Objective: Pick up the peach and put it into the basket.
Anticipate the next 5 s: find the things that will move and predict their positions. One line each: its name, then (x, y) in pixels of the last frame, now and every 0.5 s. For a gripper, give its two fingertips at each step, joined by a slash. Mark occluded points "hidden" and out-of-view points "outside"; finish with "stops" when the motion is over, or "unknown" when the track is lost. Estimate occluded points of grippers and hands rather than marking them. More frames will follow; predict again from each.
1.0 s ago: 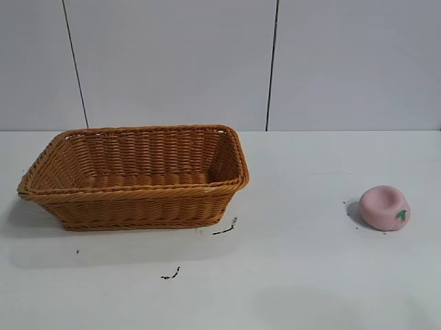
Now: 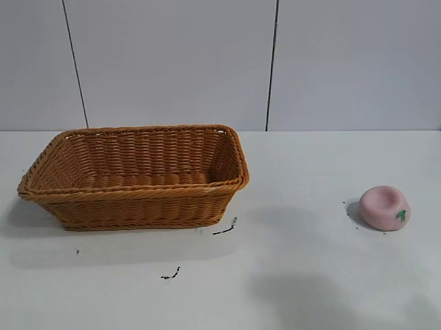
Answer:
pink peach with green leaf: (385, 208) (385, 208) (385, 208) (385, 208) (386, 207) (390, 146) (333, 106) (204, 114) (171, 154) (176, 177) (176, 180)
black robot gripper: outside (406, 128)/(440, 126) (361, 184)/(420, 180) (359, 197)/(418, 193) (368, 218)/(407, 208) (386, 159)/(405, 146) (328, 119)/(347, 105) (202, 129)/(217, 114) (163, 171)/(184, 156) (139, 135)/(193, 123) (203, 90)/(263, 86)

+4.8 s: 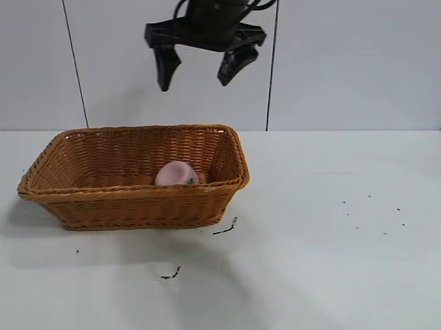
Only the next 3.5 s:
black robot gripper: (164, 91)/(224, 85) (286, 88)/(346, 87) (357, 70)/(420, 72) (369, 45)/(435, 48) outside outside outside outside

